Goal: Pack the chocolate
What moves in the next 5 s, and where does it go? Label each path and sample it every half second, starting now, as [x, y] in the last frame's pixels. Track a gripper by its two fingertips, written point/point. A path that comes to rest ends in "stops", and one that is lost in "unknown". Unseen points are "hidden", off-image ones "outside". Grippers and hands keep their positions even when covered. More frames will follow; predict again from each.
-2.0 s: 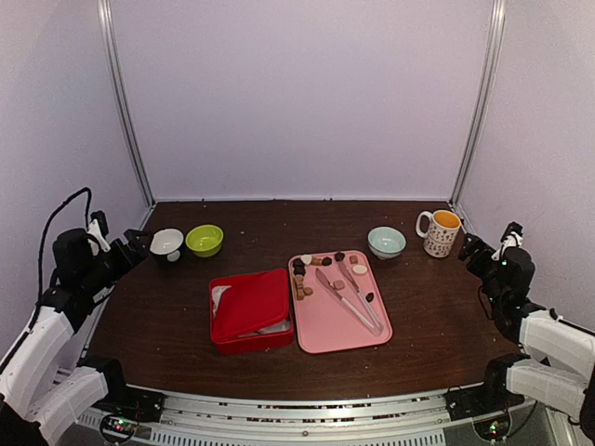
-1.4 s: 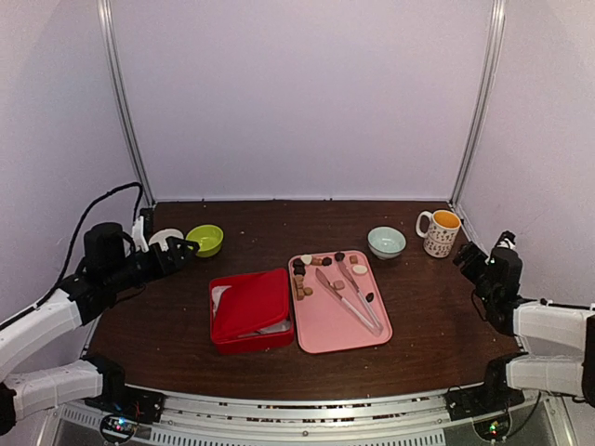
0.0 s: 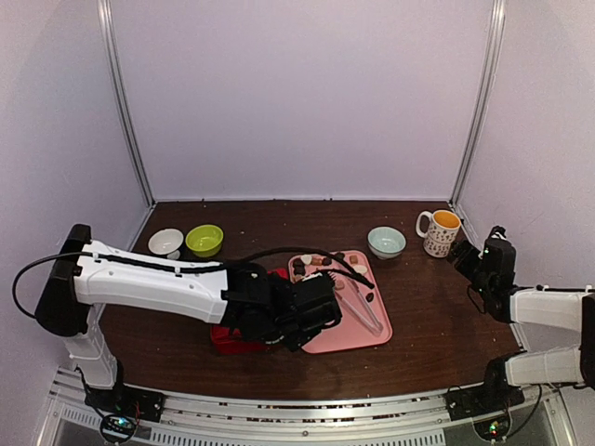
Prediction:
red square lid: [250, 304] [250, 304] [247, 302] [238, 293] [232, 293] [229, 294] [229, 295] [230, 295] [230, 285] [198, 282] [175, 294]
robot's left gripper: [277, 289]/[305, 324] [275, 302]/[289, 322] [277, 304]/[278, 306] [263, 272]/[264, 273] [223, 217]/[224, 218] [163, 242]/[186, 249] [169, 293]/[198, 286] [193, 295]/[210, 287] [196, 277]/[198, 276] [166, 271]/[167, 270] [132, 280]/[133, 280]

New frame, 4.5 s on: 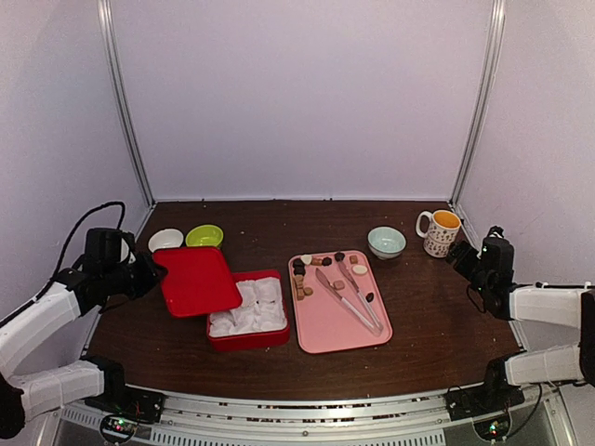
red square lid: [196, 282] [173, 294] [150, 307] [163, 305] [172, 298] [192, 282] stops
robot's left gripper: [163, 271]/[164, 270] [131, 282]/[131, 281] [117, 309]/[118, 309] [134, 313]/[135, 310] [145, 319]/[153, 306] [170, 305]/[179, 295] [153, 318]/[175, 297] [137, 261]/[167, 250] [139, 243]/[172, 245] [137, 243]/[171, 246] [133, 242]/[167, 249]
robot's right gripper: [451, 244]/[475, 263] [450, 243]/[474, 262] [450, 244]/[474, 262] [450, 244]/[474, 262] [450, 244]/[474, 262] [451, 243]/[475, 261] [451, 243]/[474, 261] [449, 243]/[473, 261] [426, 243]/[450, 253] [364, 283]/[390, 275] [348, 317]/[373, 300]

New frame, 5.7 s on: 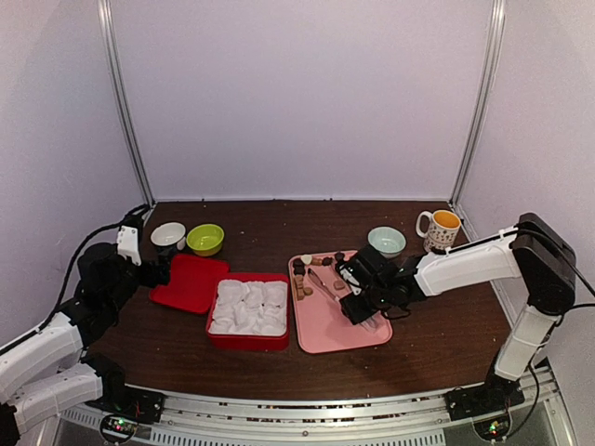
metal tongs with white handle: [344, 297] [338, 295] [348, 280] [358, 241] [362, 229] [371, 245] [380, 262] [383, 279] [367, 289] [346, 299] [339, 310]
robot's left gripper: [137, 243]/[171, 249] [138, 244]/[172, 251] [132, 241]/[167, 249] [121, 239]/[156, 244] [119, 246]/[152, 250] [121, 239]/[154, 243] stops
robot's right gripper: [344, 311]/[361, 301] [337, 307]/[353, 297] [346, 288]/[355, 283] [354, 250]/[361, 247] [358, 235]/[366, 232] [368, 249]/[374, 246] [378, 274]/[383, 271] [380, 287]/[386, 284] [378, 308]/[384, 305] [344, 306]/[353, 301] [333, 318]/[344, 312]

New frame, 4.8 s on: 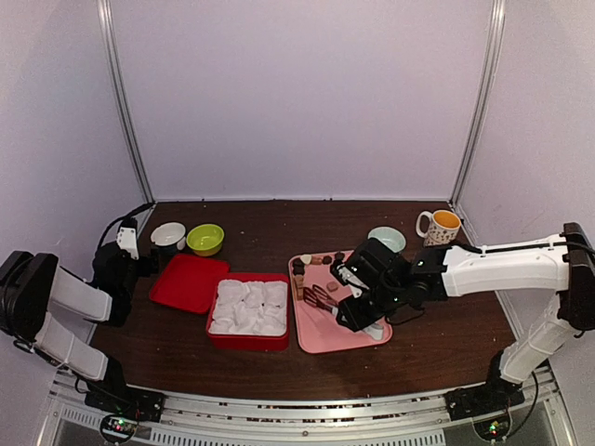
metal tongs with white handle: [341, 312] [335, 307] [328, 306] [329, 303] [328, 282] [298, 277] [270, 289] [264, 294] [261, 299] [271, 296] [292, 289]
light brown chocolate: [300, 295] [300, 295] [301, 295] [302, 286] [297, 259] [261, 253] [234, 269] [230, 281] [229, 293] stops
robot's right gripper: [339, 321]/[349, 315] [331, 316]/[343, 310] [324, 315]/[336, 310] [327, 315]/[335, 310] [327, 288]/[335, 284] [295, 286]/[303, 282] [267, 298]/[274, 294] [262, 307]/[269, 303] [258, 309]/[269, 303] [260, 303]/[271, 297] [279, 291]/[292, 285]

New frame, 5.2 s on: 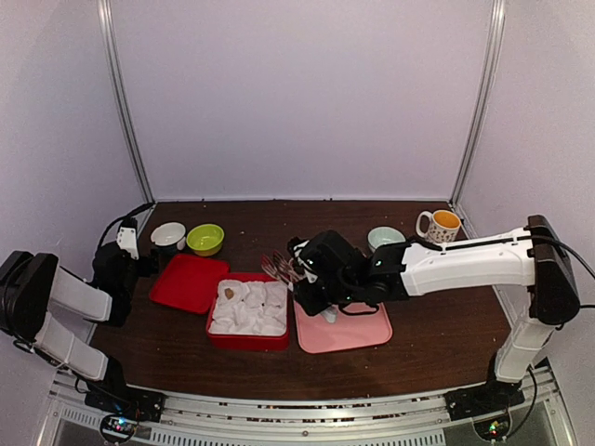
metal tongs with white handle: [299, 286] [320, 289] [327, 295] [326, 299] [324, 301] [321, 302] [322, 302] [323, 289] [302, 295] [283, 302] [284, 301]
light brown chocolate: hidden [299, 286] [299, 286] [299, 286] [299, 286] [299, 286] [299, 283] [300, 264] [275, 272] [253, 282] [253, 290]
robot's right gripper: [294, 296]/[307, 289] [319, 299]/[332, 292] [324, 303]/[338, 296] [324, 312]/[336, 305] [319, 315]/[332, 308] [315, 313]/[326, 306] [319, 311]/[327, 306] [321, 295]/[329, 290] [295, 296]/[302, 291] [281, 310]/[289, 304] [279, 314]/[291, 306]

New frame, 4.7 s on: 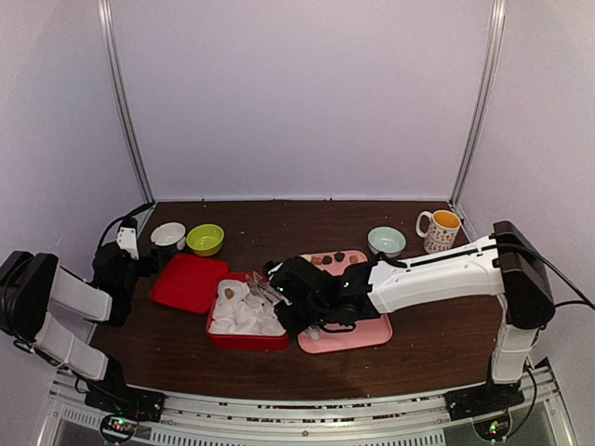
metal tongs with white handle: [283, 305] [285, 299] [306, 283] [322, 293] [325, 305] [326, 311] [326, 313] stops
robot's right gripper: [280, 313]/[290, 306] [281, 311]/[293, 303] [299, 291]/[312, 283] [320, 302]/[333, 293] [323, 313]/[335, 304] [323, 322]/[335, 313] [324, 323]/[336, 315] [325, 320]/[338, 311] [328, 318]/[341, 310] [328, 320]/[341, 312] [331, 320]/[340, 315]

